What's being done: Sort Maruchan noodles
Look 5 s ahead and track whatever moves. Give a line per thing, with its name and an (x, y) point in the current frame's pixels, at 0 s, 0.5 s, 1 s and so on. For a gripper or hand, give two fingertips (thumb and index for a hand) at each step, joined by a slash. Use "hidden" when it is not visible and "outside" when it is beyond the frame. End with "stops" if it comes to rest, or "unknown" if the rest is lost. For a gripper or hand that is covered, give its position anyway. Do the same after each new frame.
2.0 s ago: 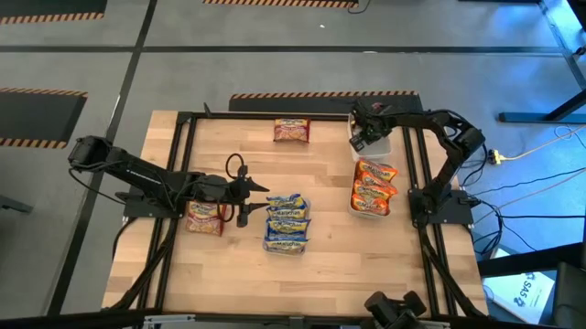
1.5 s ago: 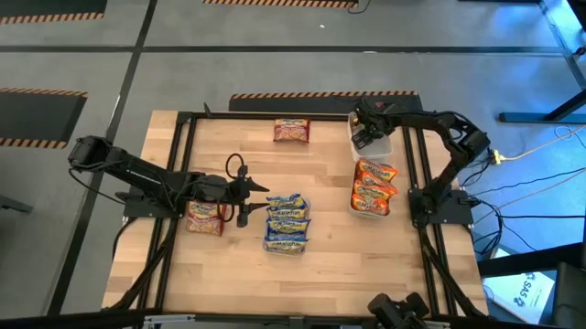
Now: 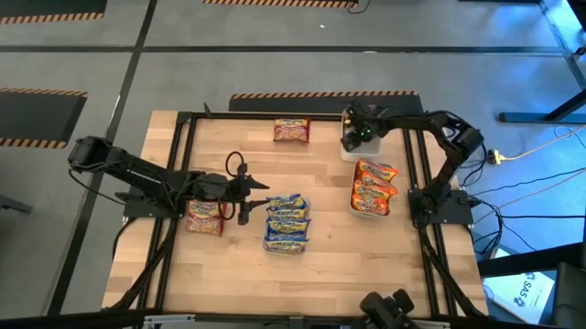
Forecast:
white plastic bin: (361, 134) (354, 133) (348, 138) stops
red noodle packet: (360, 122) (353, 122) (343, 130) (338, 133) (338, 133) (339, 133) stops
red noodle packet: (360, 113) (353, 112) (341, 119) (337, 122) (337, 122) (337, 121) (338, 121) (338, 121) (337, 121) hidden hidden
robot's left gripper: (270, 188)/(271, 201) (273, 177)/(275, 190) (288, 164)/(292, 177) (289, 165)/(292, 178) (294, 156)/(298, 168) (320, 129)/(326, 137) (327, 125)/(334, 132) (327, 126)/(334, 133) (327, 129)/(332, 138) (286, 121)/(291, 132) (271, 143)/(275, 154)
robot's right gripper: (355, 139)/(364, 134) (347, 138)/(355, 132) (339, 146)/(346, 138) (344, 140)/(349, 130) (345, 143)/(349, 133) (344, 144)/(349, 134) (349, 134)/(355, 124) (351, 138)/(357, 128) (341, 139)/(347, 129) (329, 135)/(332, 124) (327, 141)/(327, 130)

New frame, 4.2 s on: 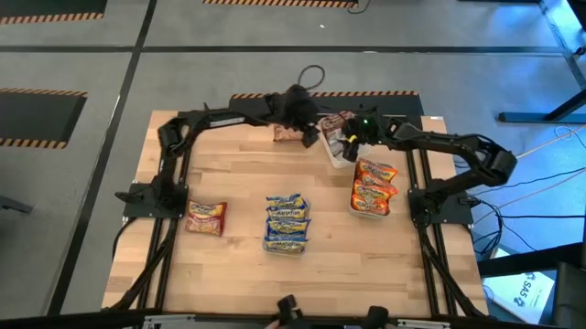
red noodle packet: (338, 134) (341, 136) (343, 136) (344, 136) (345, 133) (338, 138) (320, 158) (309, 176) stops
hand on the right: outside (363, 323)/(365, 313) (363, 321)/(365, 309) (364, 322)/(367, 309) (371, 325)/(374, 316) (377, 327)/(381, 323) outside outside outside outside outside
robot's left gripper: (315, 122)/(321, 132) (276, 132)/(280, 142) (273, 145)/(276, 156) (275, 144)/(278, 154) (275, 143)/(278, 154) (278, 144)/(281, 156) (290, 159)/(290, 174) (300, 172)/(297, 188) (312, 177)/(308, 191) (312, 180)/(309, 188) (311, 183)/(311, 184)
robot's right gripper: (337, 140)/(341, 129) (327, 139)/(328, 128) (331, 142)/(330, 132) (334, 137)/(334, 136) (335, 130)/(335, 130) (332, 123)/(332, 123) (312, 142)/(312, 142) (300, 166)/(300, 166) (298, 170)/(298, 170) stops

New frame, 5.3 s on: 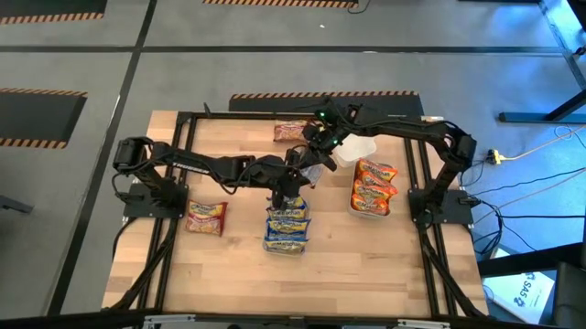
red noodle packet: (309, 172) (308, 171) (307, 171) (304, 165) (306, 166) (306, 165) (306, 164) (309, 162) (312, 154) (321, 133) (335, 128)
robot's left gripper: (310, 180)/(310, 180) (310, 173)/(310, 173) (308, 161)/(308, 161) (308, 158)/(308, 158) (309, 157)/(309, 157) (308, 155)/(308, 155) (309, 155)/(309, 155) (309, 154)/(309, 154) (308, 151)/(308, 155) (275, 155)/(276, 161) (268, 166)/(269, 171)
robot's right gripper: (299, 169)/(299, 168) (307, 163)/(306, 160) (326, 173)/(324, 164) (316, 171)/(314, 164) (317, 169)/(317, 161) (317, 172)/(317, 159) (309, 172)/(307, 156) (300, 170)/(300, 160) (301, 164)/(302, 157) (323, 137)/(324, 132) (346, 130)/(345, 125)

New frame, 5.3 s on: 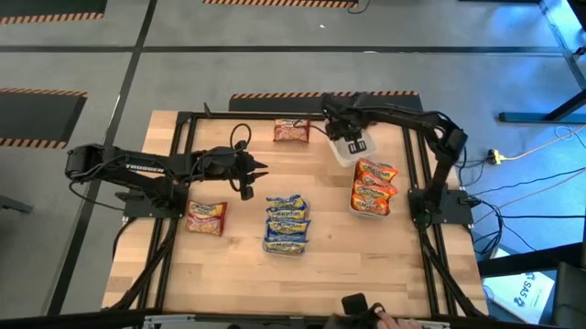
white plastic bin: (351, 140) (347, 140) (344, 139) (341, 139) (336, 136) stops
hand on the right: (377, 324)/(377, 310) (370, 317)/(369, 304) (362, 311)/(361, 298) (354, 305)/(353, 292) (357, 302)/(355, 285) (361, 301)/(360, 281) (363, 304)/(363, 285) outside outside outside outside
robot's left gripper: (268, 167)/(269, 172) (270, 168)/(270, 173) (271, 167)/(271, 172) (271, 168)/(271, 173) (272, 176)/(272, 181) (272, 176)/(272, 181) (272, 176)/(272, 181) (272, 173)/(272, 179) (270, 162)/(272, 173) (234, 190)/(237, 200) (201, 217)/(210, 224)
robot's right gripper: (349, 134)/(348, 129) (352, 143)/(350, 139) (341, 139)/(342, 135) (334, 135)/(333, 129) (335, 132)/(332, 121) (336, 121)/(334, 108) (339, 128)/(338, 115) (336, 130)/(338, 117) (299, 170)/(295, 157) (280, 203)/(272, 188) (276, 235)/(269, 220)

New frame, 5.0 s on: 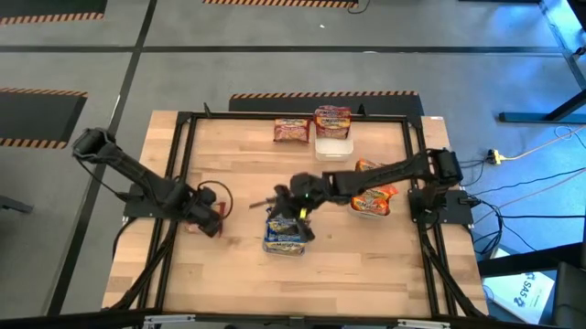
red noodle packet: (205, 218) (218, 235) (227, 245) (232, 251) (239, 263) (240, 267) (247, 271) (256, 275) (264, 279) stops
robot's left gripper: (201, 217)/(210, 224) (225, 243)/(227, 253) (227, 247)/(227, 258) (219, 232)/(226, 239) (238, 258)/(239, 269) (238, 270)/(236, 283) (240, 274)/(242, 286) (250, 280)/(249, 293) (262, 281)/(260, 294) stops
robot's right gripper: (276, 235)/(269, 220) (272, 260)/(266, 244) (268, 255)/(263, 239) (266, 260)/(262, 243) (264, 264)/(260, 247) (271, 277)/(269, 259) (281, 295)/(282, 277) (280, 285)/(286, 271) (275, 280)/(282, 269) (270, 282)/(277, 272) (267, 279)/(275, 270)

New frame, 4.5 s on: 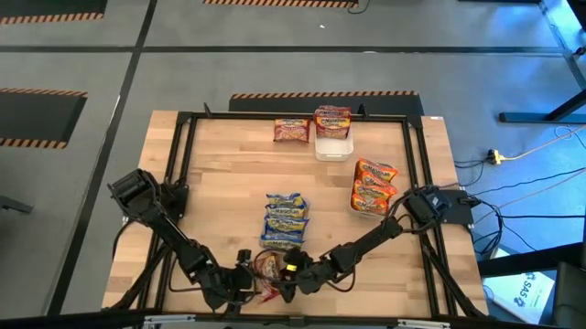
red noodle packet: (265, 278) (264, 277) (263, 278) (262, 279) (261, 279) (260, 279) (259, 279) (257, 285) (253, 285) (252, 275) (255, 267)
blue noodle packet: (282, 240) (279, 237) (277, 236) (273, 233) (272, 232) (271, 231) stops
robot's left gripper: (264, 278)/(262, 291) (265, 278)/(263, 291) (264, 281)/(261, 294) (263, 282)/(260, 295) (262, 282)/(259, 296) (262, 282)/(259, 295) (262, 283)/(259, 296) (251, 286)/(247, 299) (246, 287)/(242, 301) (237, 276)/(233, 290) (231, 244)/(228, 259)
robot's right gripper: (270, 282)/(277, 272) (267, 279)/(275, 270) (264, 281)/(270, 270) (263, 281)/(270, 270) (257, 278)/(264, 269) (260, 278)/(267, 268) (261, 281)/(266, 274) (260, 282)/(261, 279) (255, 289)/(255, 288) (253, 279)/(253, 278) (264, 260)/(264, 258)

